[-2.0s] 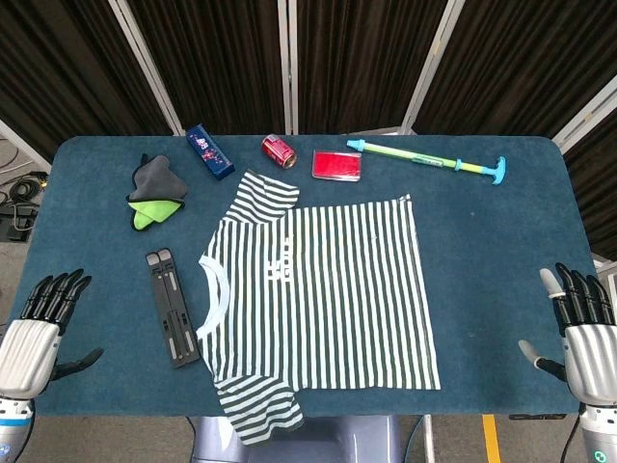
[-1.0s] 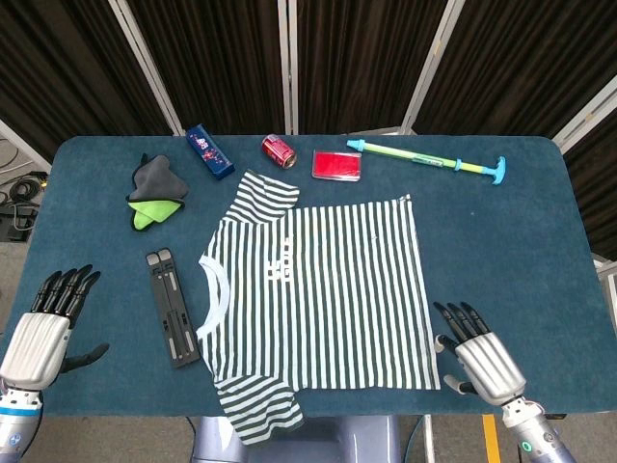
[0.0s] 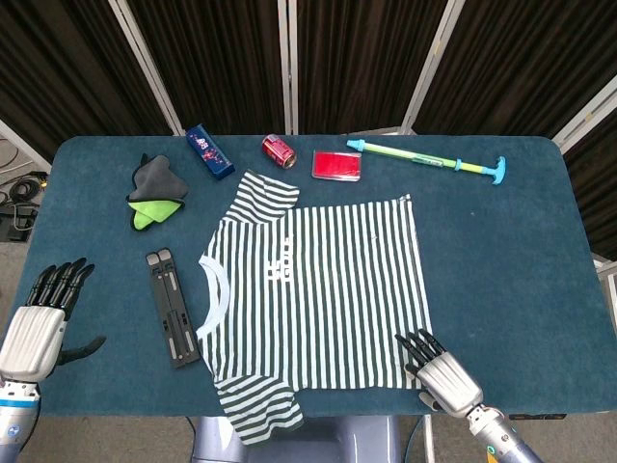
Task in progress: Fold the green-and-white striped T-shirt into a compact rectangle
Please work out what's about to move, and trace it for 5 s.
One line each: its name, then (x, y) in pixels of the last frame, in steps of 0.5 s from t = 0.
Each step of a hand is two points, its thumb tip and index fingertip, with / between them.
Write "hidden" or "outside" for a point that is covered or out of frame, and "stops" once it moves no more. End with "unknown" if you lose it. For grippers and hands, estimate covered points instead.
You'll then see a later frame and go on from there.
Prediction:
left robot hand: (105, 338)/(94, 265) (105, 338)/(94, 265) (108, 338)/(99, 268) (122, 342)/(123, 282) (169, 384)/(196, 319) (201, 404)/(223, 381) (224, 408)/(241, 392) (218, 405)/(234, 389) (228, 405)/(242, 391) (230, 401)/(244, 391) (234, 398)/(245, 390)
right robot hand: (420, 395)/(408, 373) (424, 389)/(414, 372) (420, 381)/(413, 371) (415, 373)/(411, 367) (415, 369)/(412, 364) (415, 368)/(413, 363) (416, 367)/(414, 362) stops

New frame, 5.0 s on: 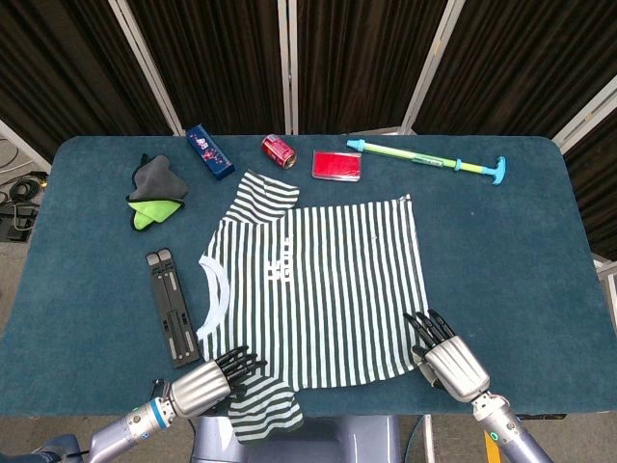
green-and-white striped T-shirt: (311, 303) (311, 303) (309, 303) (305, 308) (300, 320) (297, 330) (295, 338) (294, 345) (294, 349) (293, 352) (293, 345)
left robot hand: (234, 398)/(245, 390) (232, 398)/(240, 395) (225, 405)/(234, 401) (215, 417)/(223, 414) (203, 435)/(211, 432) (191, 444)/(199, 441) (184, 454)/(193, 451) (181, 461)/(190, 460) (180, 461)/(188, 461) (177, 461)/(186, 461) (180, 444)/(188, 443)
right robot hand: (418, 364)/(415, 359) (418, 364)/(415, 359) (413, 372)/(408, 366) (406, 391)/(400, 384) (403, 412)/(395, 405) (399, 428)/(391, 421) (396, 442)/(388, 436) (395, 453)/(388, 447) (396, 458)/(389, 453) (395, 461)/(388, 459) (396, 447)/(389, 441)

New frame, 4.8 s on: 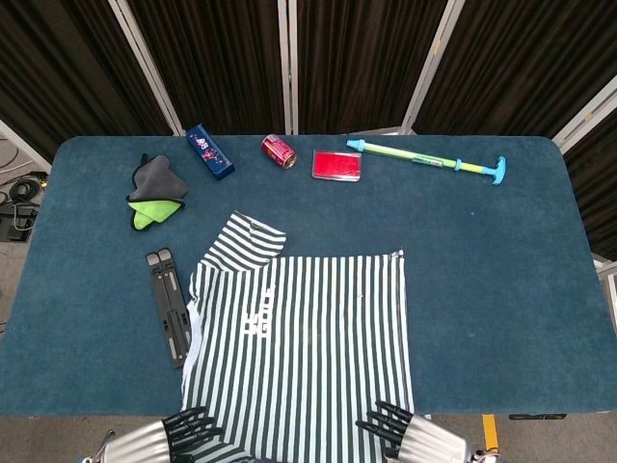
green-and-white striped T-shirt: (293, 352) (294, 334) (293, 324) (292, 315) (292, 307) (293, 301) (293, 298) stops
left robot hand: (177, 461)/(186, 461) (183, 416)/(191, 412) (191, 376)/(198, 371) (196, 338)/(203, 333) (198, 305)/(206, 300) (201, 279)/(209, 275) (204, 268)/(212, 262) (206, 265)/(214, 260) (208, 264)/(216, 260) stops
right robot hand: (394, 461)/(388, 458) (398, 422)/(392, 416) (398, 377)/(391, 370) (391, 334)/(385, 327) (380, 301)/(375, 295) (372, 278)/(367, 272) (377, 264)/(372, 258) (381, 261)/(377, 255) (383, 261)/(379, 254) (384, 261)/(376, 247) (391, 262)/(376, 230)

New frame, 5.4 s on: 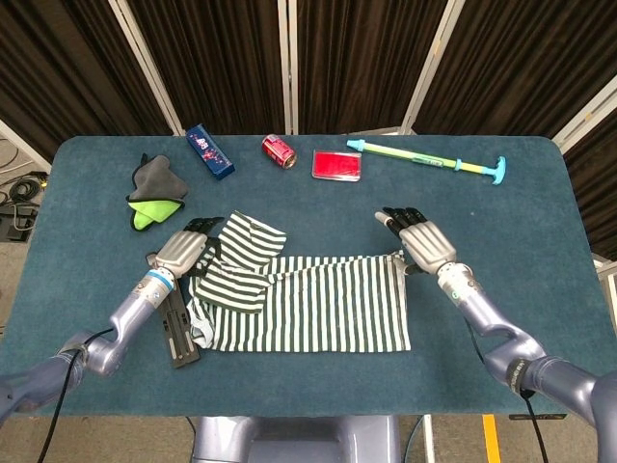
left robot hand: (207, 265)/(217, 257) (202, 270)/(218, 247) (191, 259)/(197, 205) (186, 245)/(195, 191) (237, 258)/(253, 207) (276, 276)/(297, 227) (285, 278)/(307, 231) (287, 277)/(308, 233) (287, 272)/(307, 228) (289, 267)/(306, 222) (285, 257)/(302, 210)
right robot hand: (397, 262)/(377, 215) (424, 275)/(408, 222) (444, 292)/(435, 231) (469, 306)/(471, 237) (481, 306)/(489, 239) (485, 303)/(495, 235) (487, 301)/(497, 233) (488, 300)/(499, 232) (490, 299)/(502, 230) stops

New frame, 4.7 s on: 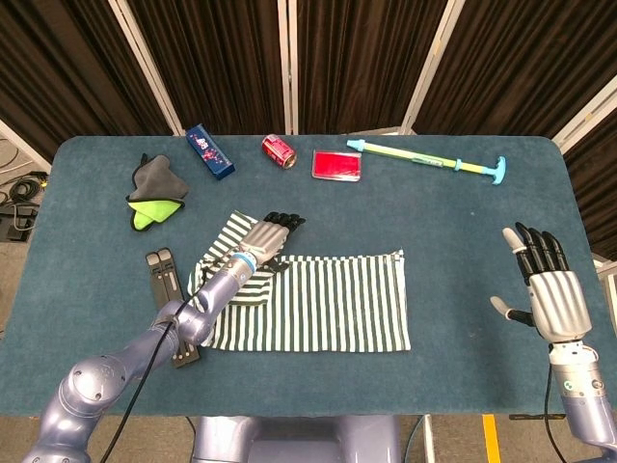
left robot hand: (289, 264)/(306, 220) (282, 252)/(300, 203) (262, 237)/(275, 202) (254, 235)/(264, 210) (254, 238)/(262, 217) (254, 238)/(261, 220) (254, 238)/(261, 221) (255, 237)/(256, 231) (254, 239)/(256, 232) (252, 246)/(254, 237) (238, 262)/(242, 252)

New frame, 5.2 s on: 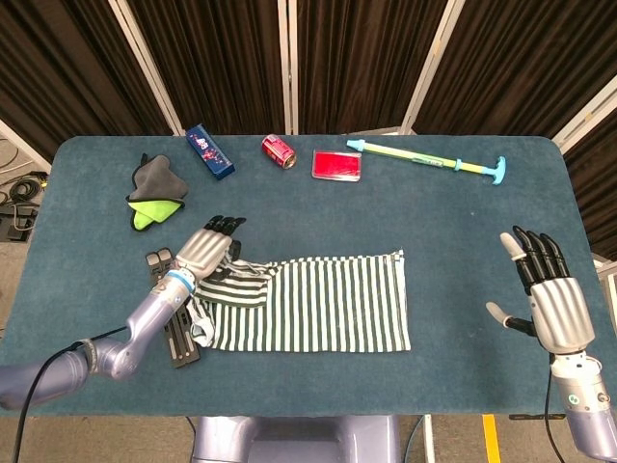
left robot hand: (229, 271)/(234, 260) (224, 285)/(229, 274) (234, 296)/(239, 283) (235, 301)/(250, 265) (208, 293)/(222, 238) (165, 279)/(166, 219) (137, 291)/(133, 227) (131, 295)/(126, 232) (132, 295)/(129, 233) stops
right robot hand: (488, 304)/(501, 234) (488, 305)/(502, 234) (488, 305)/(503, 235) (489, 306)/(504, 236) (485, 309)/(496, 240) (478, 314)/(483, 246) (456, 325)/(432, 271) (432, 316)/(397, 271) (417, 307)/(379, 267) (410, 305)/(370, 266) (409, 306)/(367, 266)

